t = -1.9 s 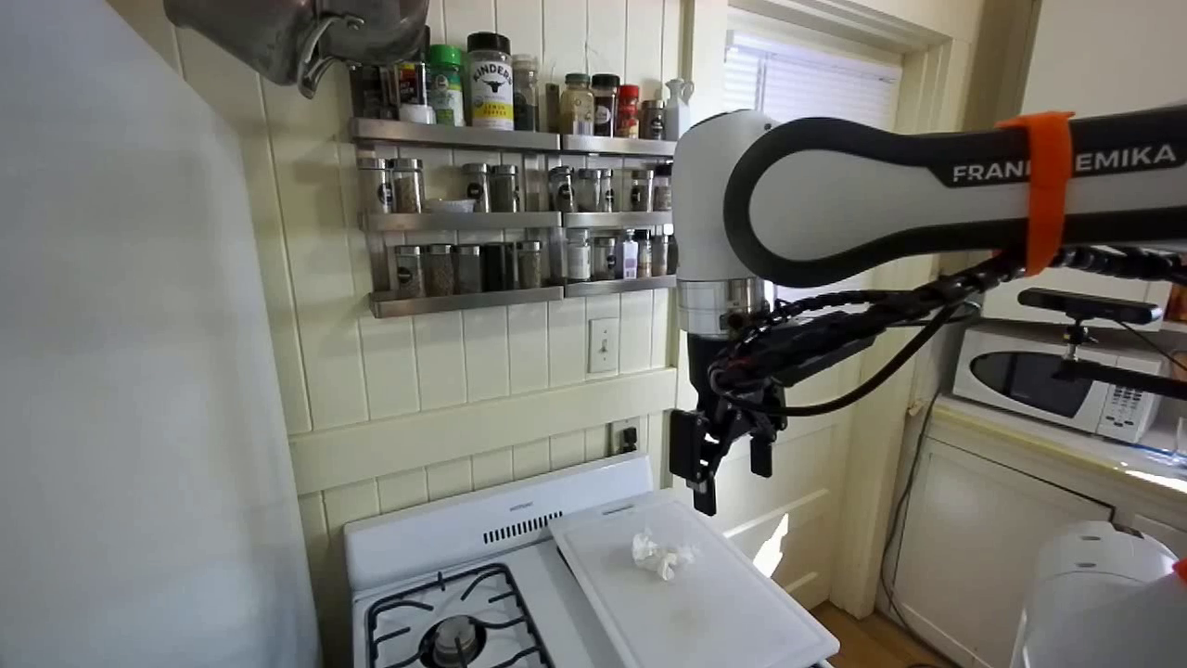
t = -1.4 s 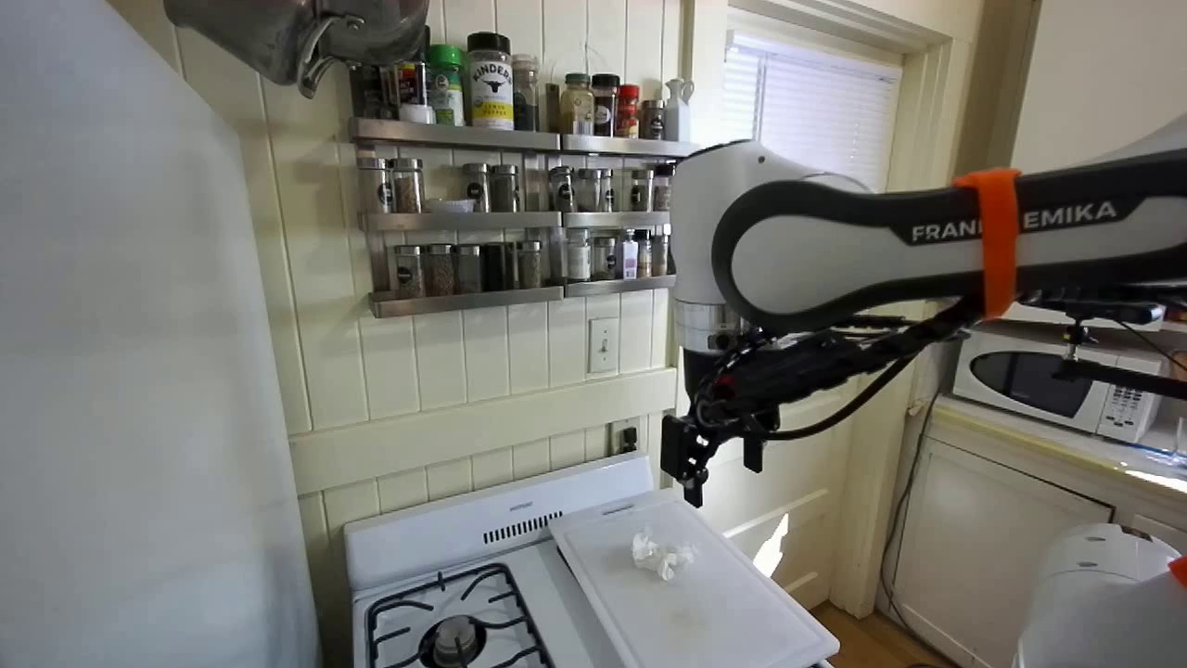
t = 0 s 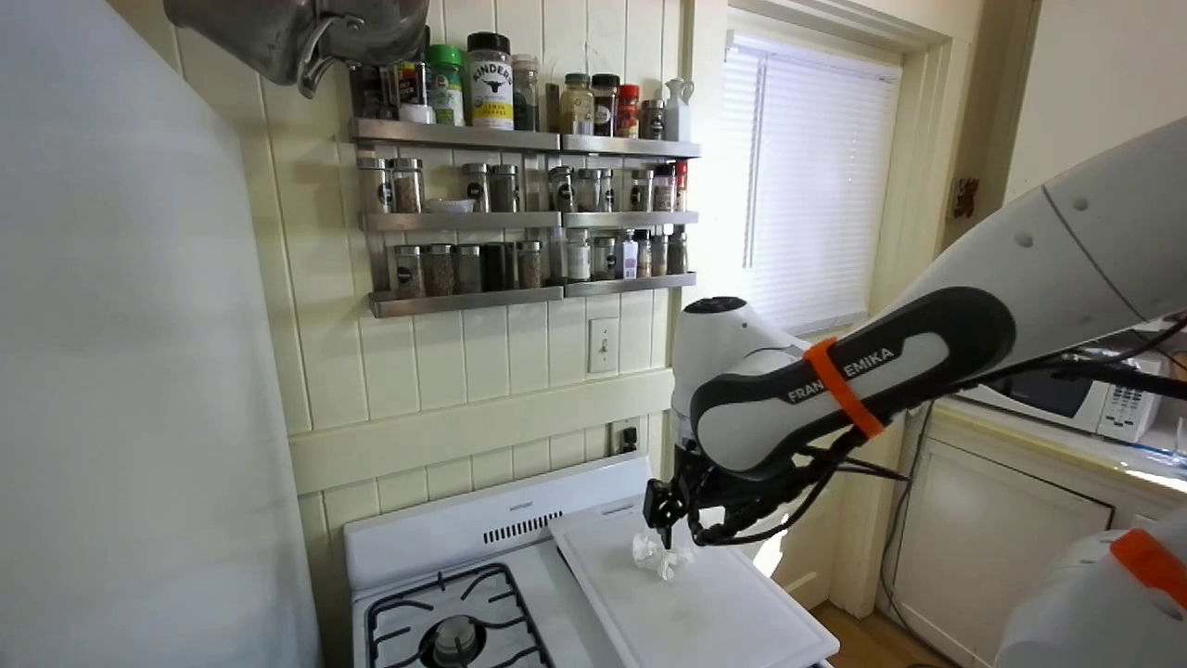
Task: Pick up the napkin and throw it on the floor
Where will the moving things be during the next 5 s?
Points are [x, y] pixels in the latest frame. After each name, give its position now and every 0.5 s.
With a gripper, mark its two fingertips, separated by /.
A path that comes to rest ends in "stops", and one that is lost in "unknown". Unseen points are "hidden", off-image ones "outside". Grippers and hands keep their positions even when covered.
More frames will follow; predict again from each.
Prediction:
gripper: [727, 532]/[670, 544] [697, 551]/[644, 559] [688, 555]/[636, 560] [691, 553]/[639, 558] [698, 544]/[648, 547] [682, 555]/[660, 557] [668, 545]/[667, 545] [666, 518]/[657, 518] [663, 530]/[627, 529] [648, 548]/[621, 546] [638, 541]/[637, 541]

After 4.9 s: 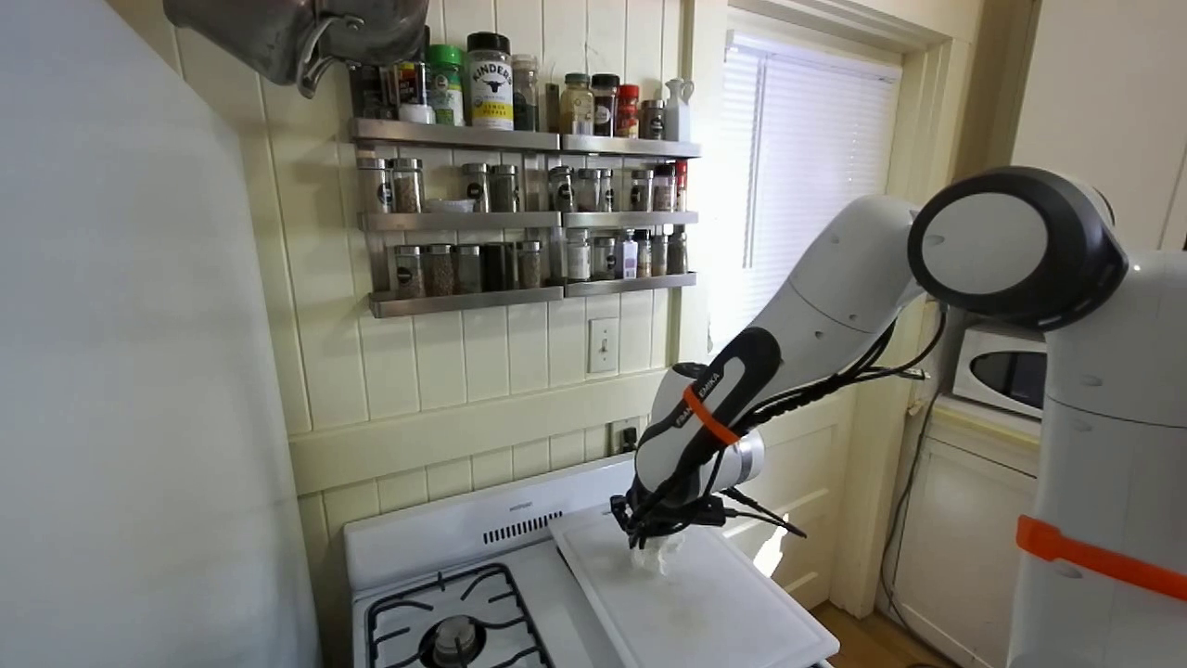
crumpled white napkin: [655, 551] [665, 538] [683, 516] [738, 517] [786, 527] [798, 531] [804, 534] [801, 546] [808, 551] [815, 565] [822, 581]
gripper: [639, 546]/[633, 545] [642, 518]/[641, 518] [669, 487]/[668, 487] [740, 492]/[739, 492] [783, 493]/[782, 492] [780, 492]/[779, 492] [805, 503]/[803, 502] [801, 517]/[800, 516] [809, 524]/[808, 523] [804, 543]/[803, 542] [820, 554]/[819, 553]

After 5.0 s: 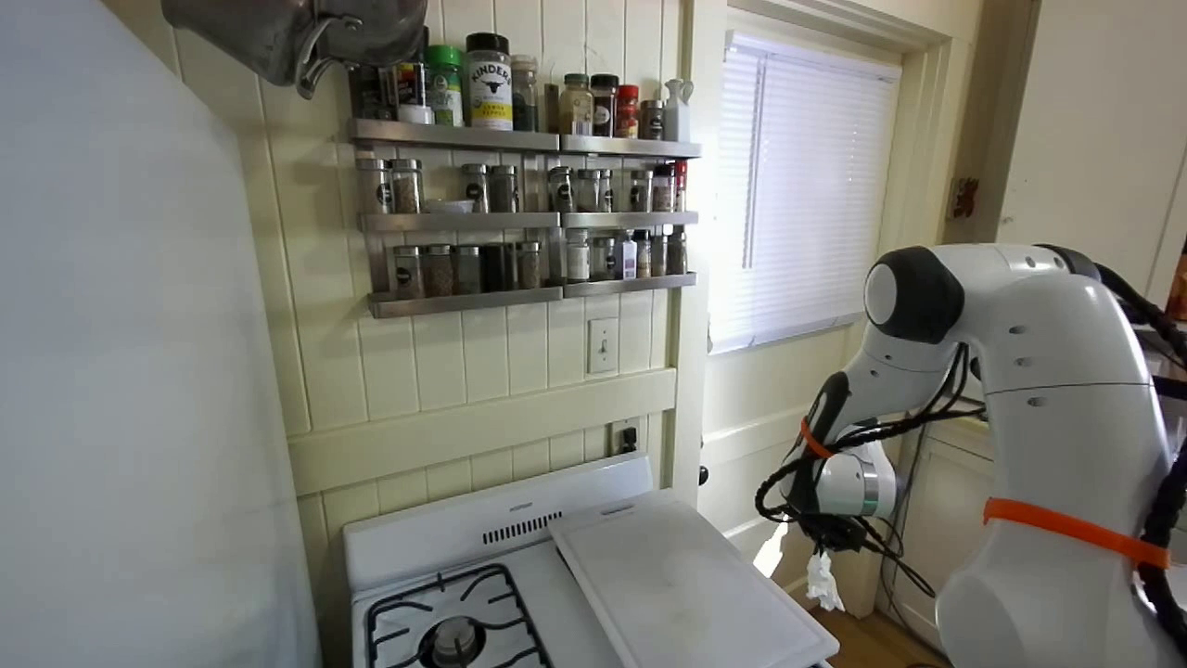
crumpled white napkin: [822, 581] [815, 592] [809, 597] [804, 601] [799, 600] [795, 599] [789, 601] [783, 600] [785, 602] [793, 606] [805, 613]
gripper: [820, 554]/[819, 553] [814, 563]/[813, 563] [803, 574]/[802, 573] [802, 573]/[801, 573] [800, 571]/[799, 570] [795, 573]/[794, 572] [790, 574]/[789, 573] [779, 569]/[778, 568] [788, 574]/[769, 559] [794, 577]/[762, 552] [807, 586]/[774, 562]

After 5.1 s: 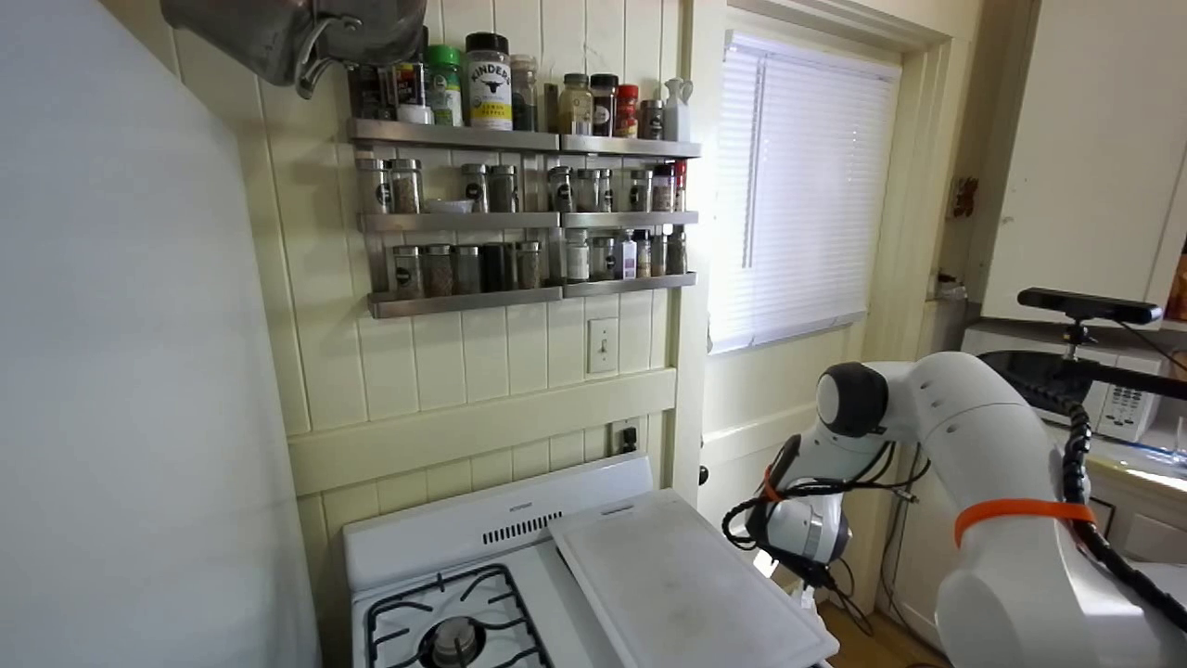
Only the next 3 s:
gripper: [806, 586]/[774, 564] [795, 581]/[782, 572] [803, 582]/[779, 567] [813, 572]/[777, 551] [821, 557]/[783, 540] [821, 537]/[780, 522] [820, 526]/[778, 517]

